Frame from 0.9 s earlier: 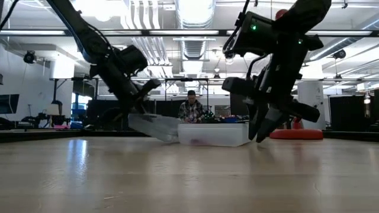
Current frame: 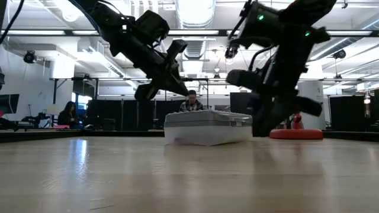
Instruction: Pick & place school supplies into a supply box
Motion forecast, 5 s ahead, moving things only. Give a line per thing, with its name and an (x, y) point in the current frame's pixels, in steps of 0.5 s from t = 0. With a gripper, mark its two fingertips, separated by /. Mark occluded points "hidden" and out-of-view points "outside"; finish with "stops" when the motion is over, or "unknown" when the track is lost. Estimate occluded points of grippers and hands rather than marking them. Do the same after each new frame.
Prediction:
translucent supply box with gray lid: (208, 128) (207, 128) (194, 128) (179, 128) (178, 128) (175, 128) stops
robot's left gripper: (187, 93)/(187, 93) (203, 100)/(203, 100) (188, 117)/(188, 117) (175, 119)/(175, 119) (174, 119)/(174, 119) (176, 111)/(176, 111) (170, 29)/(170, 29) outside outside (94, 30)/(94, 30) (99, 59)/(99, 59)
robot's right gripper: (253, 135)/(258, 137) (255, 115)/(260, 117) (244, 118)/(249, 121) (212, 128)/(216, 133) (209, 125)/(213, 130) (216, 129)/(220, 133) (240, 38)/(243, 44) outside (280, 13)/(276, 19) (285, 56)/(283, 61) (294, 56)/(292, 61)

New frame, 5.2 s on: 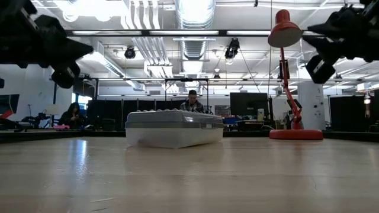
robot's left gripper: (94, 58)/(94, 57) (95, 55)/(95, 55) (96, 76)/(96, 76) (94, 96)/(94, 96) (91, 108)/(91, 108) stops
robot's right gripper: (305, 34)/(302, 39) (316, 10)/(311, 17) stops

